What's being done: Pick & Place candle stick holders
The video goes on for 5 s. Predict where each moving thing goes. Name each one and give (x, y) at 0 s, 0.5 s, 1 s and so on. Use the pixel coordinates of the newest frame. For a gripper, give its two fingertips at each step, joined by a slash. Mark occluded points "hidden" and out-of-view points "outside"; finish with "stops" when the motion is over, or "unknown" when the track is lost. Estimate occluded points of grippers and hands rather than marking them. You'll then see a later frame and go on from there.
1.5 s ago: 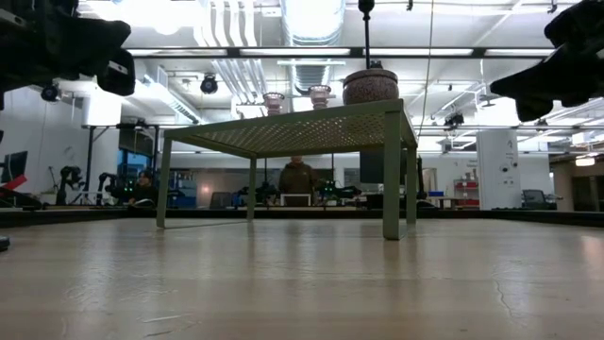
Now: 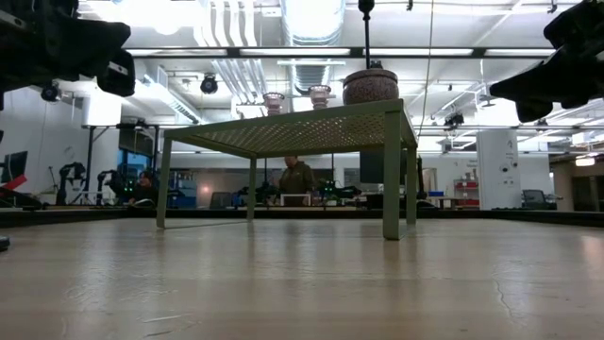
robot's left gripper: (125, 40)/(123, 39) outside outside outside outside outside outside outside (7, 45)/outside (19, 53)/outside (43, 63)/outside

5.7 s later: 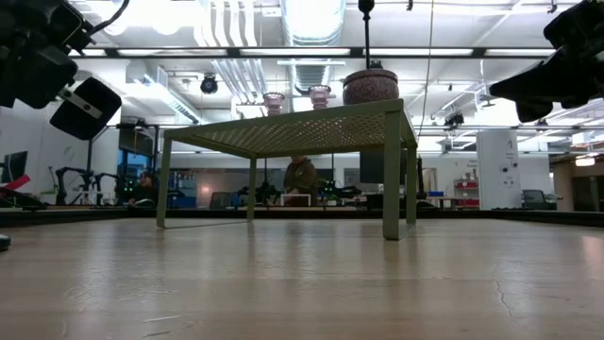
tall black candlestick holder: (3, 243) (26, 156) (109, 120) (192, 85) (263, 58) (287, 63) (304, 66) (312, 66) stops
robot's left gripper: (26, 45)/(2, 31) (84, 38)/(78, 34) (159, 5)/(156, 1) outside (260, 2)/(260, 0) (287, 28)/(288, 27) (306, 32)/(307, 31) (309, 32)/(311, 31) (311, 34)/(313, 33) (311, 38)/(312, 36) (307, 48)/(313, 42)

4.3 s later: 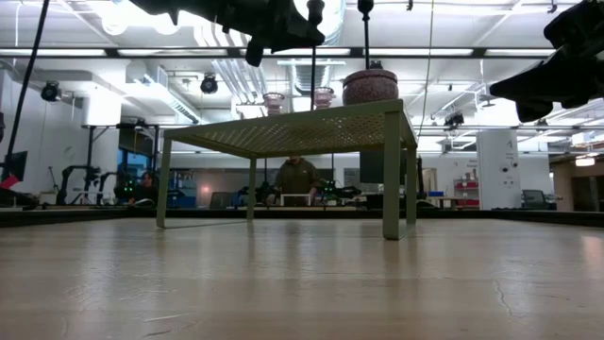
robot's left gripper: (311, 35)/(313, 33) (309, 44)/(312, 40) (303, 61)/(311, 52) (266, 72)/(271, 63) (183, 37)/(164, 12) (83, 78)/(32, 43) outside outside outside outside outside

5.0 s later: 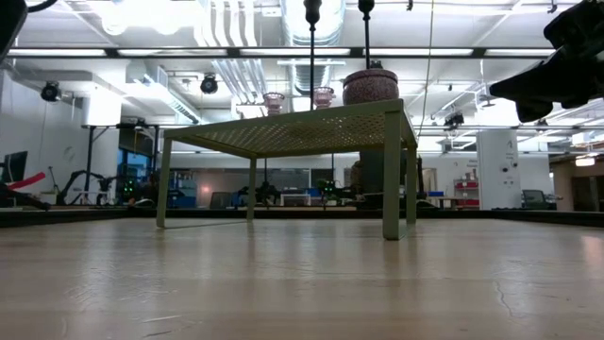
tall black candlestick holder: hidden hidden (116, 77) (176, 67) (223, 59) (238, 61) (251, 65) (263, 68) stops
robot's left gripper: outside outside outside outside outside (251, 6)/(251, 6) (266, 19)/(266, 19) (279, 30)/(279, 30) (278, 32)/(278, 32) (278, 39)/(279, 38) (276, 53)/(284, 47)

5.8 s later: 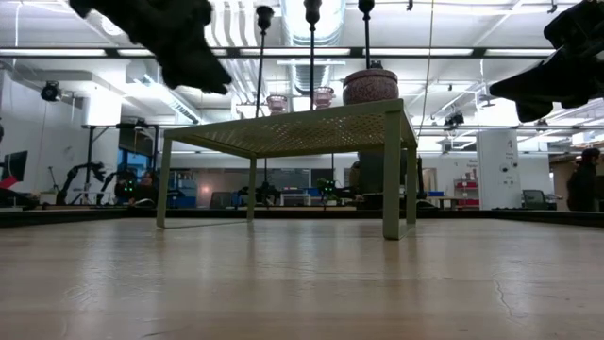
robot's left gripper: (224, 81)/(227, 72) (157, 94)/(148, 77) (56, 108)/(39, 82) outside outside outside outside outside outside outside outside

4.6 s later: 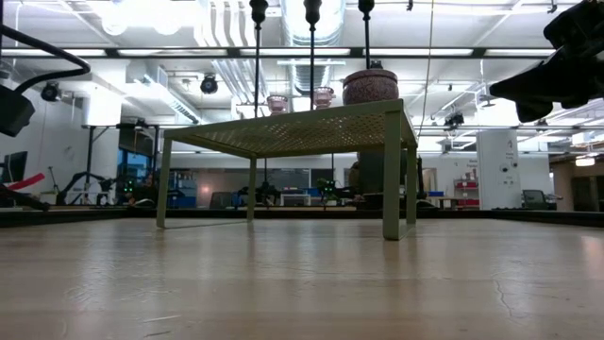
grey patterned candle cup: hidden hidden hidden hidden (52, 157) (166, 98) (221, 88) (255, 94) (281, 99) stops
robot's left gripper: outside outside outside outside (46, 177)/(30, 158) (181, 105)/(188, 78) (229, 88)/(243, 61) (265, 87)/(280, 67) (272, 97)/(288, 82) (271, 102)/(289, 87) (275, 94)/(293, 79)

